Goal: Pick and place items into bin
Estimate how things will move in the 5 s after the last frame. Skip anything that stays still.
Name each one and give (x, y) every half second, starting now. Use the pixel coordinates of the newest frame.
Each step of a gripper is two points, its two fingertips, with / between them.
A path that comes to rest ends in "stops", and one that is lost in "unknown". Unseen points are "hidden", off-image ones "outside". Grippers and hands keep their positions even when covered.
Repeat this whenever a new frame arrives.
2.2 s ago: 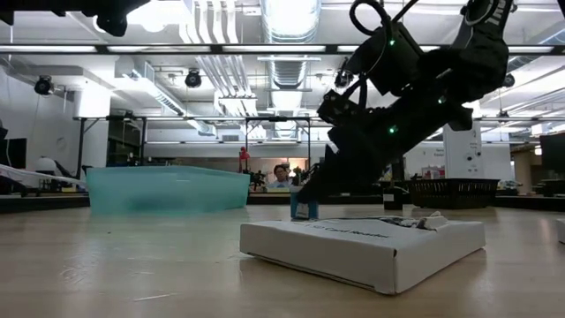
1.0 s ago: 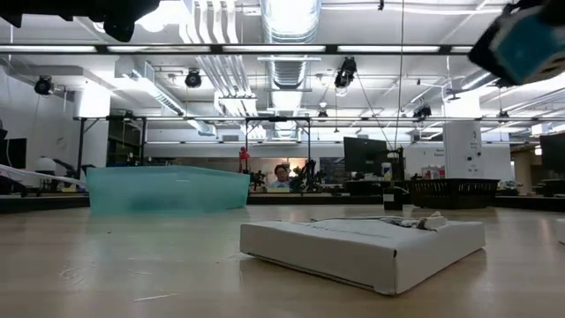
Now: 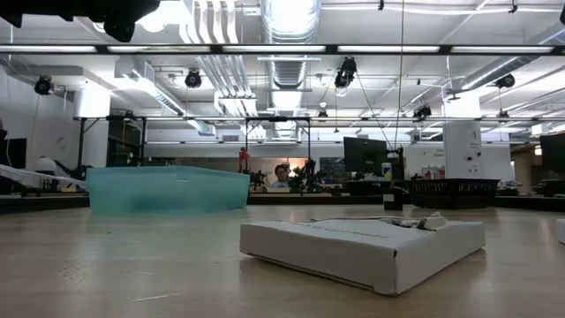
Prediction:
small black box: (393, 199) (393, 199) (393, 199) (393, 199) (393, 199) (393, 199) (393, 199) (392, 199) (392, 199) (391, 199) (421, 167)
robot's left gripper: (169, 19)/(163, 10) (169, 19)/(163, 10) (177, 27)/(171, 19) (186, 25)/(181, 16) (187, 25)/(182, 16) (187, 26)/(181, 18) (187, 27)/(182, 19) (189, 29)/(183, 21) stops
robot's right gripper: outside outside outside outside (424, 137)/(443, 138) (378, 143)/(400, 146) (371, 173)/(398, 173) (376, 196)/(403, 192) (374, 204)/(398, 201) (380, 204)/(394, 202) (385, 205)/(398, 203)

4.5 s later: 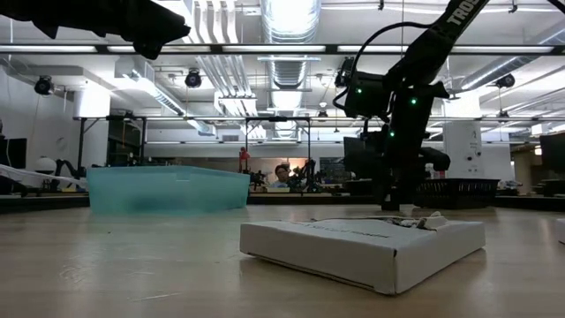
small black box: (391, 199) (421, 167) (452, 136) (500, 80) hidden hidden hidden hidden hidden hidden hidden
flat white and green box: (562, 231) (562, 231) (562, 231) (562, 231) (562, 231) (562, 231) (562, 231) (562, 231) hidden hidden (507, 65)
robot's left gripper: (190, 31)/(185, 23) (190, 31)/(185, 23) (190, 31)/(185, 23) (190, 31)/(185, 23) (190, 31)/(185, 23) (190, 30)/(185, 22) (190, 30)/(185, 22) (191, 31)/(186, 22) (194, 36)/(189, 28) (199, 46)/(194, 38) (198, 41)/(194, 33)
robot's right gripper: (380, 204)/(394, 202) (385, 205)/(398, 203) (403, 168)/(417, 170) (499, 115)/(515, 126) outside outside outside outside outside outside outside

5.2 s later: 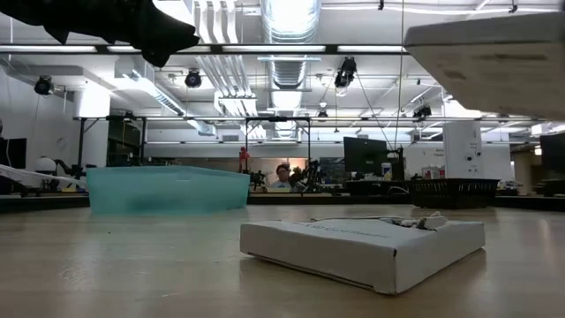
flat white and green box: (507, 65) (443, 58) (449, 99) (455, 140) (452, 165) (451, 171) hidden hidden hidden hidden hidden
robot's left gripper: (198, 41)/(194, 33) (201, 31)/(196, 23) (203, 32)/(199, 24) (211, 40)/(207, 34) stops
robot's right gripper: outside (440, 55)/(439, 55) (452, 115)/(452, 115) (463, 146)/(463, 146) (462, 170)/(462, 170) (460, 176)/(459, 176) (459, 176)/(456, 175) (461, 176)/(453, 174) (440, 154)/(433, 156) (432, 134)/(419, 137) (398, 7)/(371, 20)

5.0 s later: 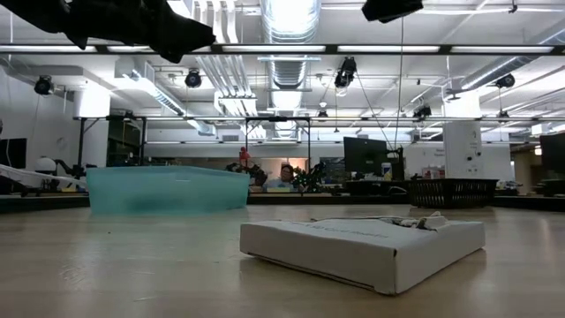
white card reader box: (363, 251) (363, 251) (380, 252) (410, 253) (431, 239) (417, 169) (403, 98) (408, 88) (421, 107) (437, 140) (450, 159)
robot's right gripper: (398, 7)/(371, 20) (450, 55)/(381, 75) (475, 201)/(395, 184) (504, 275)/(425, 249) (535, 275)/(531, 274) (524, 195)/(523, 195) (417, 95)/(416, 95) (412, 71)/(412, 71) (429, 111)/(428, 111) (452, 146)/(451, 146) (464, 164)/(463, 164)

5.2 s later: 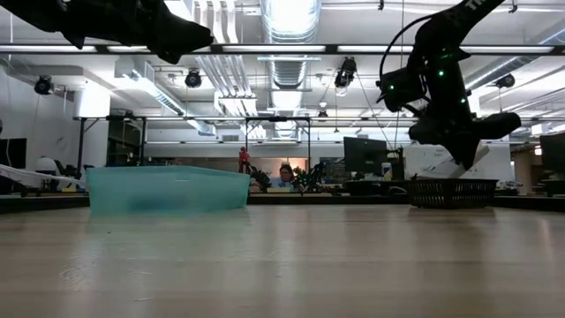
robot's left gripper: (212, 40)/(209, 35) (212, 41)/(209, 35) (212, 41)/(209, 36) (212, 41)/(208, 35) (212, 40)/(209, 35) (212, 40)/(208, 34) (212, 40)/(208, 35) (213, 43)/(210, 38) (209, 44)/(207, 38) (184, 50)/(180, 41) (163, 87)/(163, 84)
robot's right gripper: (466, 168)/(466, 168) (467, 173)/(467, 173) (464, 174)/(463, 173) (462, 171)/(452, 169) (369, 134)/(369, 135) (353, 82)/(353, 82) (395, 53)/(395, 53) (441, 21)/(441, 21) (458, 0)/(458, 0) (449, 31)/(449, 31) (442, 55)/(442, 55)

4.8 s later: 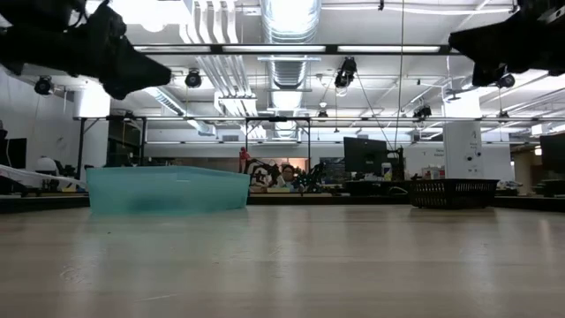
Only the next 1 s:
robot's left gripper: (171, 78)/(170, 71) (154, 80)/(154, 80) (150, 102)/(150, 102)
robot's right gripper: (446, 39)/(446, 39) (441, 56)/(441, 56) (441, 62)/(441, 62)

